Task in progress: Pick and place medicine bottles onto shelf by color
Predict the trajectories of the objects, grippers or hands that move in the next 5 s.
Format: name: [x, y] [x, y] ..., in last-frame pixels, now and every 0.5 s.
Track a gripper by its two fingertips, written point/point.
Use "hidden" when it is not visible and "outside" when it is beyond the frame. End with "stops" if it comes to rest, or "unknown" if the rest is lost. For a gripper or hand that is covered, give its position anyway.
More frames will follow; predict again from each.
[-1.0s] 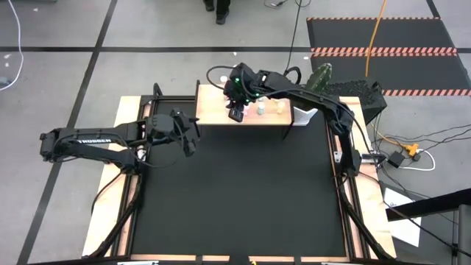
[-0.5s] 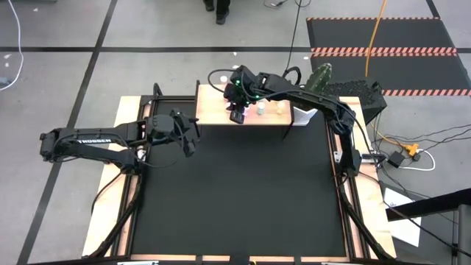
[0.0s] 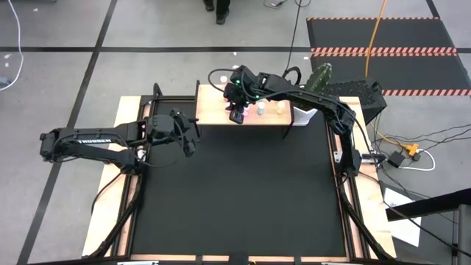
left gripper: [199, 119]/[199, 119] [200, 119]/[200, 118] [200, 119]/[200, 118] [200, 119]/[199, 117] [196, 130]/[193, 120] [196, 145]/[191, 143] [187, 150]/[186, 149] [187, 152]/[186, 150] [186, 153]/[185, 152] [188, 156]/[188, 155] [188, 156]/[188, 155]
right gripper: [225, 110]/[227, 104] [225, 107]/[227, 99] [225, 103]/[227, 95] [226, 101]/[229, 92] [243, 114]/[244, 105] [283, 138]/[284, 135] [299, 144]/[300, 142] [298, 147]/[299, 146] [297, 149]/[298, 148] stops

